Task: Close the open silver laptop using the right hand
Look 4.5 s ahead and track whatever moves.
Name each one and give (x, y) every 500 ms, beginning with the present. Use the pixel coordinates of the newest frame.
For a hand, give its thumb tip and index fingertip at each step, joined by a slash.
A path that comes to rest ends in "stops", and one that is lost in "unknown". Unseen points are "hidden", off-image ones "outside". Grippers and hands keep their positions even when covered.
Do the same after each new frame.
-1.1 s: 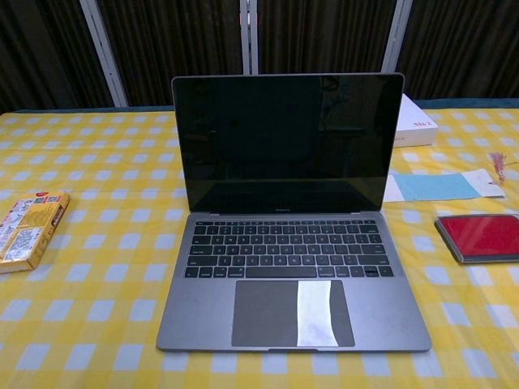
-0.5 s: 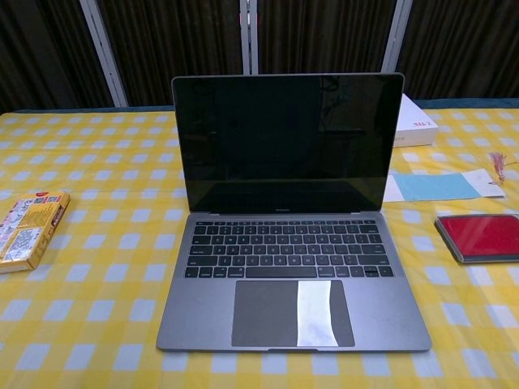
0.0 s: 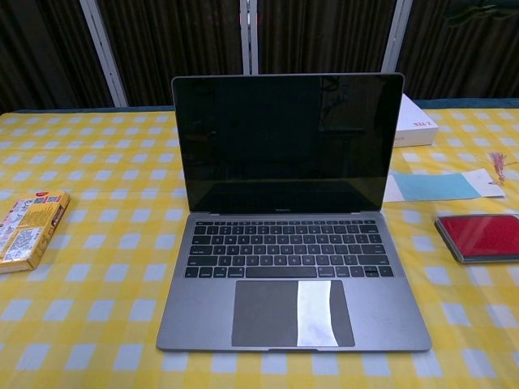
silver laptop: (290, 216) (290, 216) (290, 216) (290, 216) (291, 235) (292, 263) (293, 282) stops
five-fingered robot hand: (451, 22)/(446, 10) (384, 22)/(339, 48) (343, 58)/(305, 79) (335, 53)/(298, 82) (335, 76)/(294, 120) (342, 136)/(300, 185) (362, 207)/(322, 250) (384, 240)/(345, 278) (397, 232)/(355, 269) (447, 112)/(441, 117)

